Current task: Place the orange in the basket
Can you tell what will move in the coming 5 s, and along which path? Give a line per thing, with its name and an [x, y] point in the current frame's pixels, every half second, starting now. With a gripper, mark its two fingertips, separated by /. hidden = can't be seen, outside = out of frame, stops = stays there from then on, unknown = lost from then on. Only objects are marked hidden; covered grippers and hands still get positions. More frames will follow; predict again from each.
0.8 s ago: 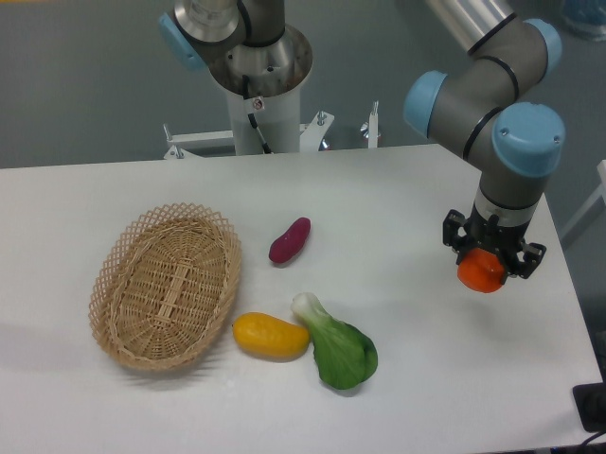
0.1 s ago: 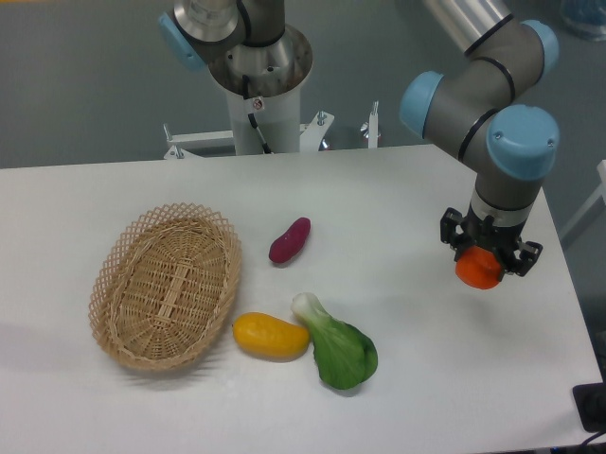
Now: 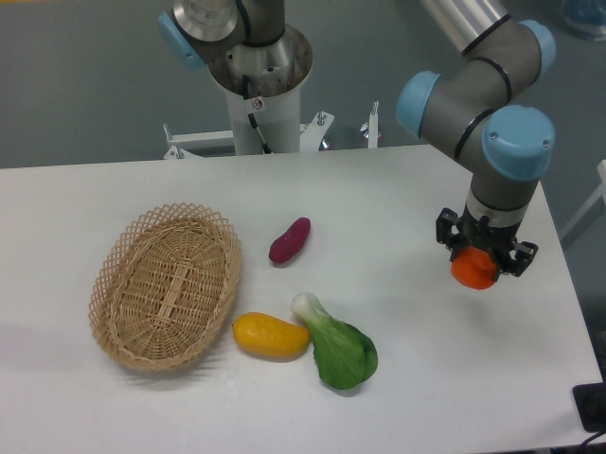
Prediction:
orange: [474, 267] [412, 278] [328, 295] [244, 295] [190, 289] [186, 289] [185, 284] stops
gripper: [482, 270]/[469, 264] [416, 281]/[405, 275] [341, 295]/[329, 289] [240, 302]/[229, 295] [194, 290]/[181, 280] [204, 293]/[165, 262] [244, 296]/[200, 269] [349, 289]/[301, 264] [445, 272]/[395, 247] [485, 262]/[436, 237] [497, 269]/[447, 244]

